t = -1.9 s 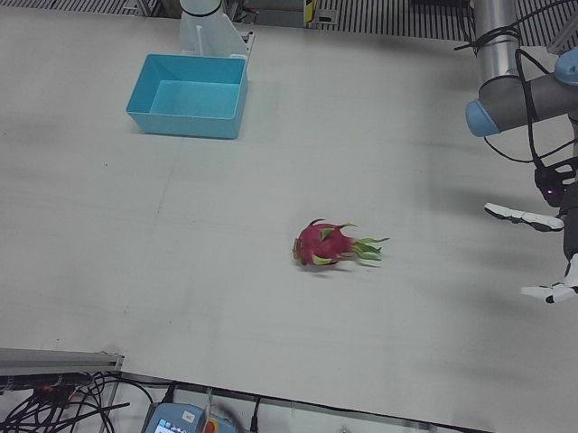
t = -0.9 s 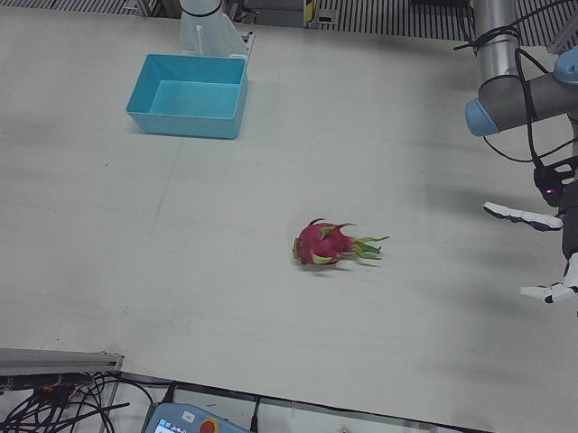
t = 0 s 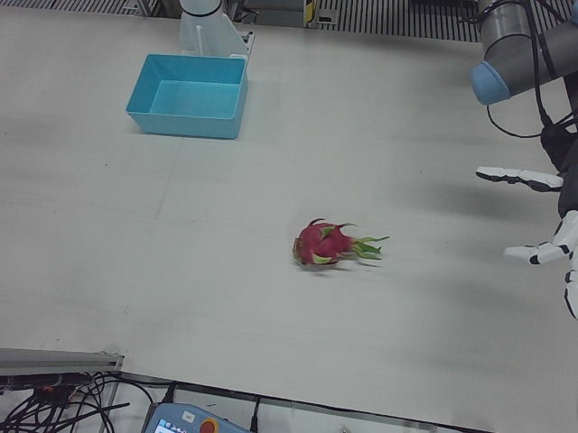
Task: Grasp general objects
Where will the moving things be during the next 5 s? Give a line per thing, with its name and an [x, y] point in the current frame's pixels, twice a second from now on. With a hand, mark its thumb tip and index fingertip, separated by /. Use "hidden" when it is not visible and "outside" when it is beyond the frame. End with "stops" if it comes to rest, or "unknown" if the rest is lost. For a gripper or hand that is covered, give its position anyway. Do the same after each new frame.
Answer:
five-fingered robot hand: [477, 171]/[505, 253] [467, 176]/[486, 252] [458, 180]/[467, 251] [442, 186]/[444, 253] [401, 196]/[403, 266] [368, 203]/[372, 274] [354, 206]/[357, 272] [342, 208]/[344, 271] [336, 211]/[338, 274] [332, 216]/[338, 273] [328, 220]/[336, 274]

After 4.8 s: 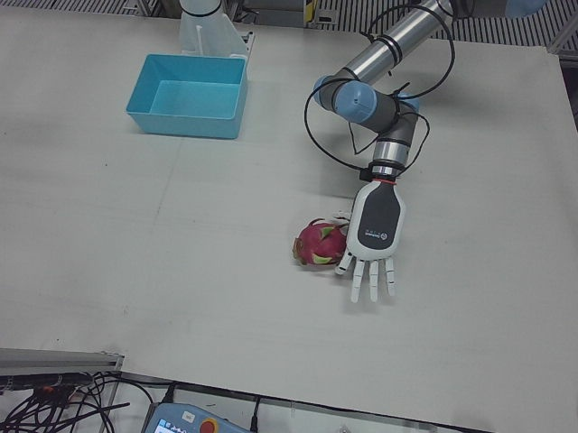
pink dragon fruit: [331, 244] [328, 246] [325, 247] [317, 244] [310, 240] [302, 236] [257, 199] [206, 156] [190, 131] [186, 112] [181, 93]
five-fingered robot hand: [330, 219]/[338, 272] [327, 221]/[333, 276] [324, 224]/[329, 279] [314, 218]/[324, 273] [303, 211]/[319, 266] [292, 205]/[314, 259] [254, 171]/[264, 223] [211, 133]/[207, 183] [196, 110]/[188, 157] [191, 93]/[180, 135] [186, 75]/[172, 113]

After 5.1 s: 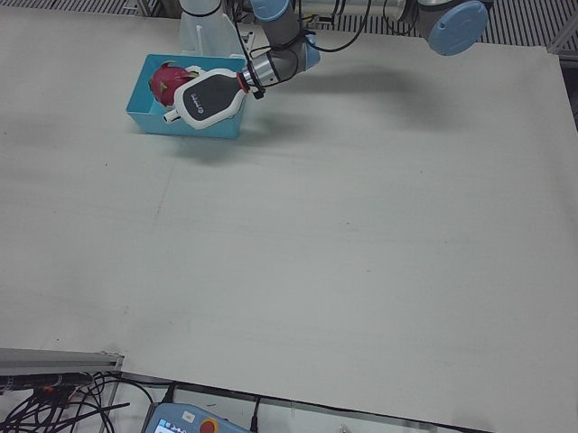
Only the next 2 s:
pink dragon fruit: [180, 88] [184, 91] [187, 95] [190, 97] [192, 99]
five-fingered robot hand: [184, 70]/[170, 107] [184, 67]/[163, 97] [183, 63]/[157, 87] [183, 68]/[154, 90] [183, 73]/[153, 95]

